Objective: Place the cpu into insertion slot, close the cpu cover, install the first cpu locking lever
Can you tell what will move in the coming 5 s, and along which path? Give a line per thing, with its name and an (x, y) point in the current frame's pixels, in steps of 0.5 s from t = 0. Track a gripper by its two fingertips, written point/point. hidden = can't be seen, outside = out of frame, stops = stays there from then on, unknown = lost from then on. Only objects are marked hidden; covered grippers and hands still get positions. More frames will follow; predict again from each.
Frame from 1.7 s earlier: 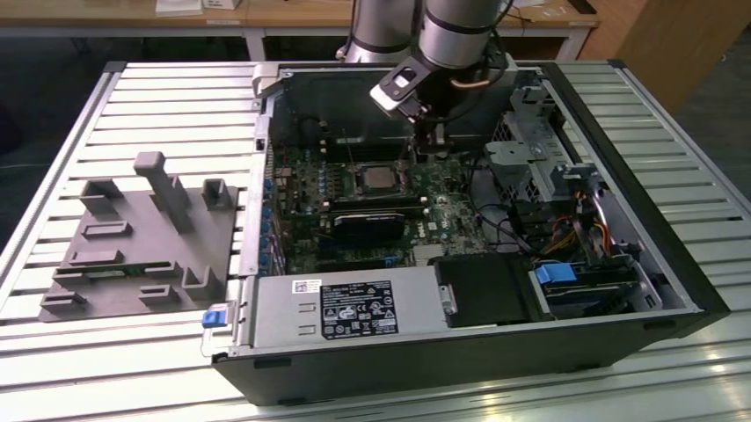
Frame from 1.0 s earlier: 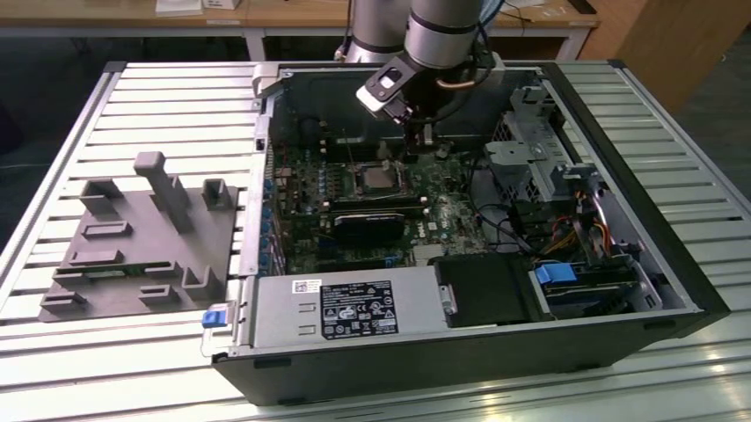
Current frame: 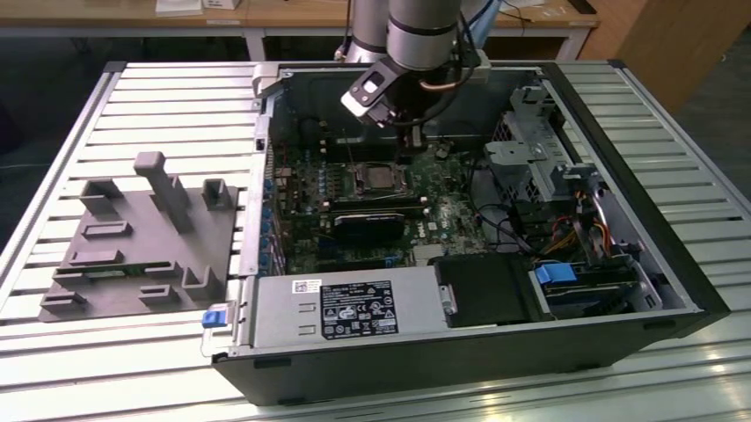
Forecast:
gripper: (403, 167)/(403, 167) (391, 168)/(391, 168) (383, 170)/(383, 170) stops

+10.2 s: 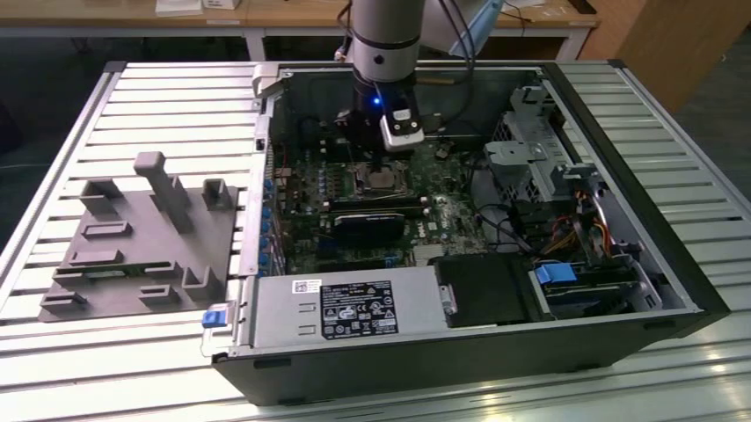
gripper: (377, 172)/(377, 172) (380, 172)/(380, 172) (380, 172)/(380, 172) (380, 172)/(380, 172) (381, 175)/(381, 175) (381, 172)/(381, 172) (380, 172)/(380, 172) (374, 172)/(374, 172) (368, 175)/(368, 175) (366, 178)/(366, 178) (363, 180)/(363, 180)

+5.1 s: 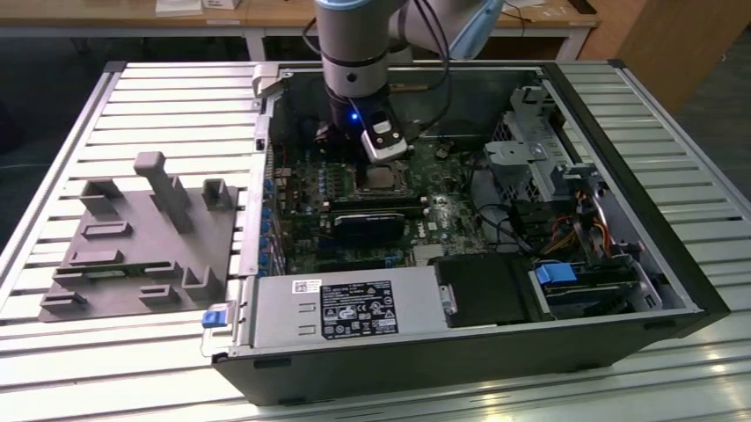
gripper: (363, 181)/(362, 181) (362, 182)/(362, 182) (362, 183)/(362, 183) (363, 183)/(362, 183) (364, 183)/(364, 183) (364, 182)/(364, 182) (365, 179)/(365, 179) (370, 179)/(370, 179) (379, 178)/(379, 178) (380, 177)/(379, 177) (380, 172)/(380, 172)

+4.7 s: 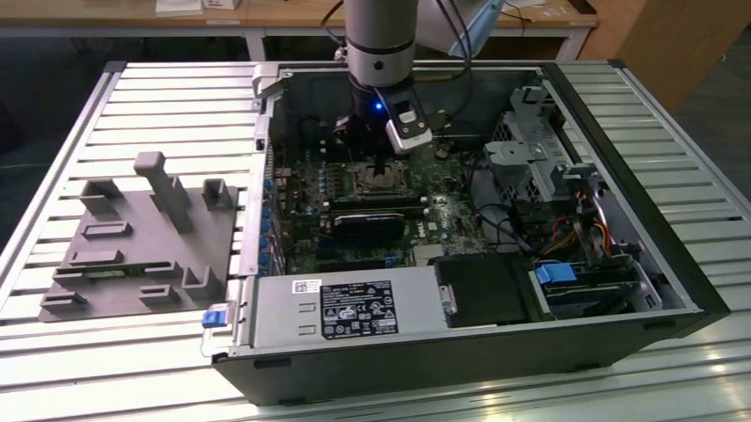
gripper: (380, 175)/(380, 175) (380, 171)/(380, 171) (380, 170)/(380, 170) (380, 170)/(380, 170) (380, 170)/(380, 170) (375, 170)/(375, 170) (367, 171)/(367, 171) (361, 171)/(361, 171) (362, 166)/(362, 166) stops

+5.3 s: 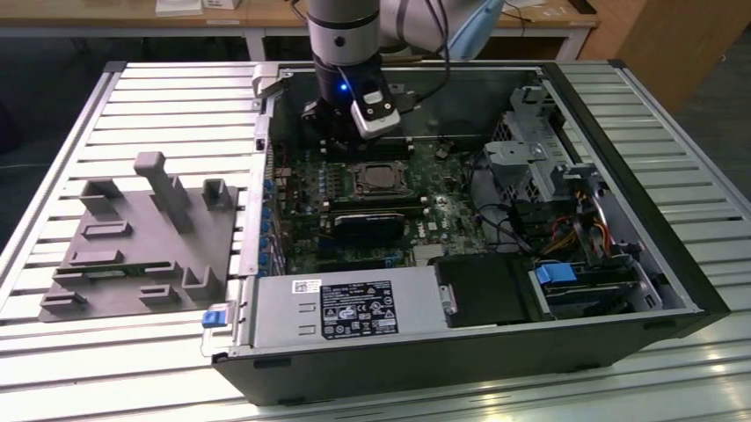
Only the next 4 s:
gripper: (355, 164)/(355, 164) (350, 163)/(350, 163) (347, 158)/(347, 158) (344, 155)/(344, 155) (341, 151)/(341, 151) (338, 146)/(338, 146) (338, 145)/(338, 145) (342, 145)/(342, 145) (352, 144)/(352, 144)

